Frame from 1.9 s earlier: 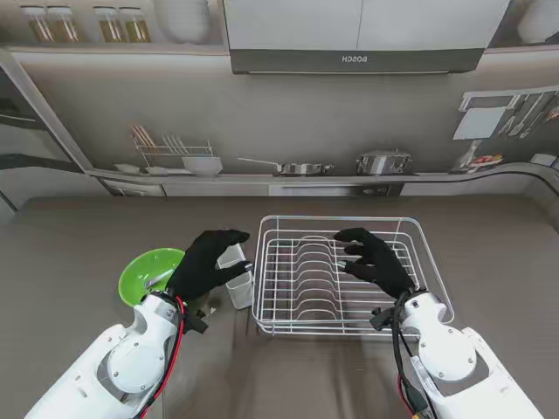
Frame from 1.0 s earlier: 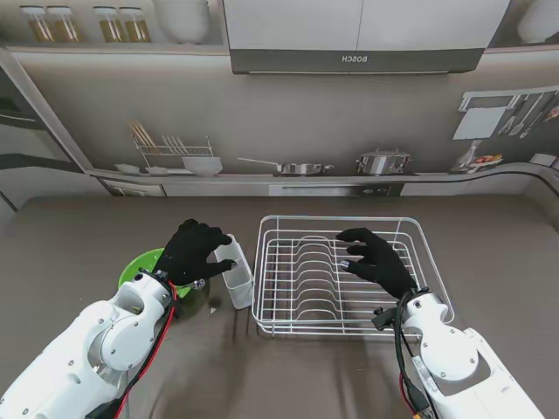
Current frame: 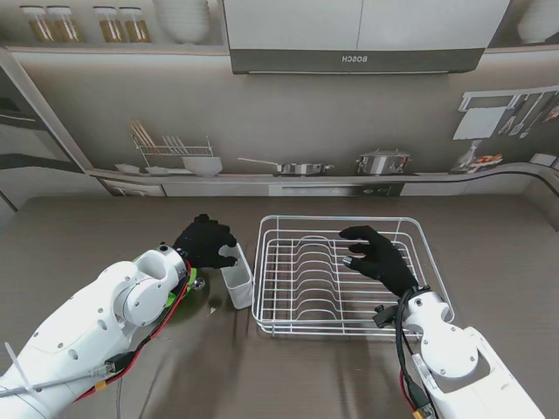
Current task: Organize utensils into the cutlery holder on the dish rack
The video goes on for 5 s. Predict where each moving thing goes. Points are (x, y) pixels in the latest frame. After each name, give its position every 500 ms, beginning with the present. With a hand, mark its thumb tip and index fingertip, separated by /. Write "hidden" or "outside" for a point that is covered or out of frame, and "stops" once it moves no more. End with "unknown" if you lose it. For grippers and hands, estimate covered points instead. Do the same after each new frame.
white plastic cutlery holder: (235, 271) (235, 271) (235, 271) (233, 270) (233, 268) (234, 263) (236, 256) (238, 256) (239, 261) stops
left black-gloved robot hand: (237, 261)/(235, 244) (238, 265)/(233, 252) (237, 268)/(233, 257) (236, 268)/(234, 257) (235, 265)/(234, 254) (237, 258)/(235, 248) (240, 251)/(239, 241) (243, 251)/(241, 241) (242, 256)/(241, 247) stops

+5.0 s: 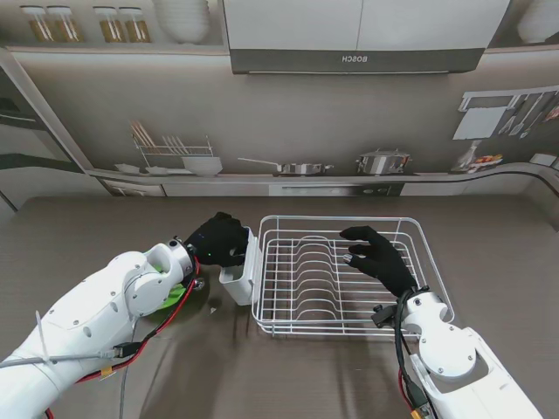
left black-gloved robot hand: (244, 260)/(244, 251) (246, 259)/(246, 251) (246, 264)/(247, 254) (247, 264)/(248, 251) (230, 256)/(231, 240) (211, 257)/(213, 237) (198, 258)/(200, 237) (194, 260)/(197, 239) (195, 262)/(197, 243) (197, 261)/(200, 243) (198, 260)/(200, 248)

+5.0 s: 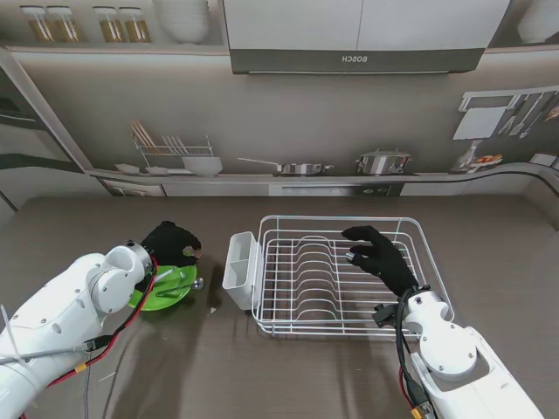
metal fork: (173, 270) (173, 270) (175, 269) (173, 272) (171, 273) (169, 272) (169, 268) (181, 258) (184, 256) (196, 245) (218, 224)
left black-gloved robot hand: (198, 260)/(200, 248) (199, 260)/(199, 251) (201, 257)/(198, 250) (196, 259)/(195, 252) (192, 259)/(192, 252) (190, 257)/(190, 250) (188, 251)/(188, 245) (195, 240)/(195, 234) (196, 237)/(197, 231) (207, 226)/(209, 220) (227, 206)/(230, 201)

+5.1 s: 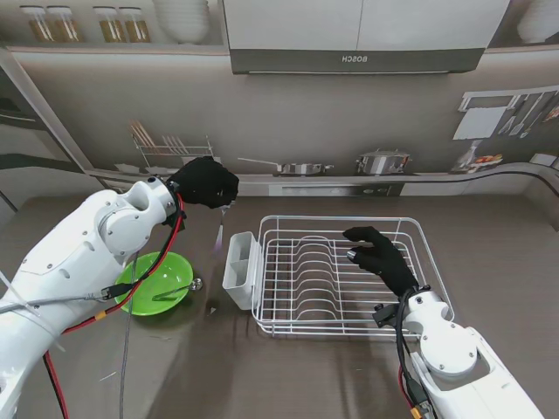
metal fork: (222, 220) (238, 215) (241, 229) (242, 242) (239, 244) stops
left black-gloved robot hand: (231, 203)/(234, 197) (245, 195)/(249, 189) (248, 210)/(252, 205) (246, 224)/(251, 219) (239, 224)/(244, 213) (232, 223)/(237, 206) (202, 255)/(206, 242) (195, 270)/(200, 258) (197, 279)/(204, 267) (198, 283)/(204, 272) (199, 284)/(202, 276)

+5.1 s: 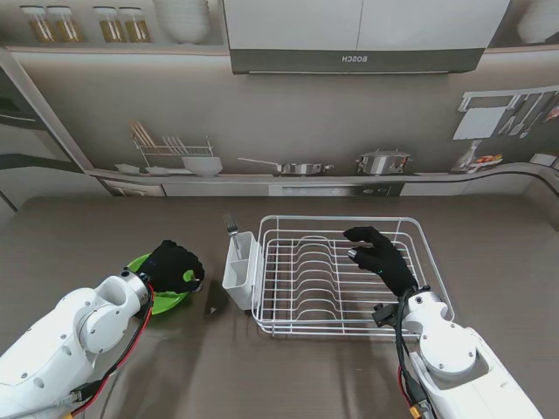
small metal spoon: (178, 292) (178, 292) (178, 292) (176, 292) (176, 293) (181, 282) (186, 270) (206, 254) (231, 244) (240, 252) (243, 263)
left black-gloved robot hand: (199, 285)/(202, 277) (200, 285)/(202, 278) (199, 285)/(201, 278) (196, 284)/(198, 277) (196, 284)/(198, 277) (198, 272)/(199, 264) (199, 259)/(201, 251) (216, 240)/(219, 233) (239, 228)/(242, 221) (246, 234)/(248, 227) (248, 246)/(250, 238)

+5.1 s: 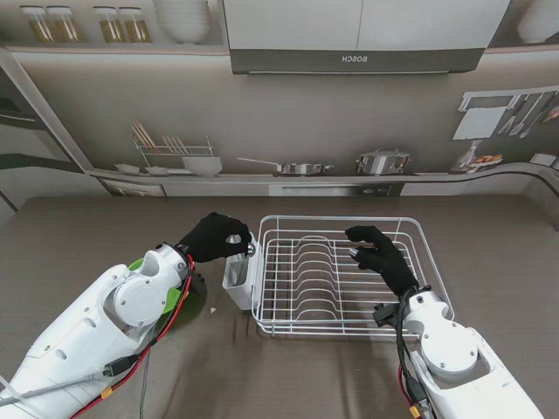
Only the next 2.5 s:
small metal spoon: (244, 264) (244, 272) (244, 275) (243, 279) stops
left black-gloved robot hand: (248, 248)/(250, 240) (248, 255)/(251, 248) (245, 255)/(248, 241) (241, 253)/(243, 231) (241, 257)/(243, 228) (251, 270)/(250, 238)

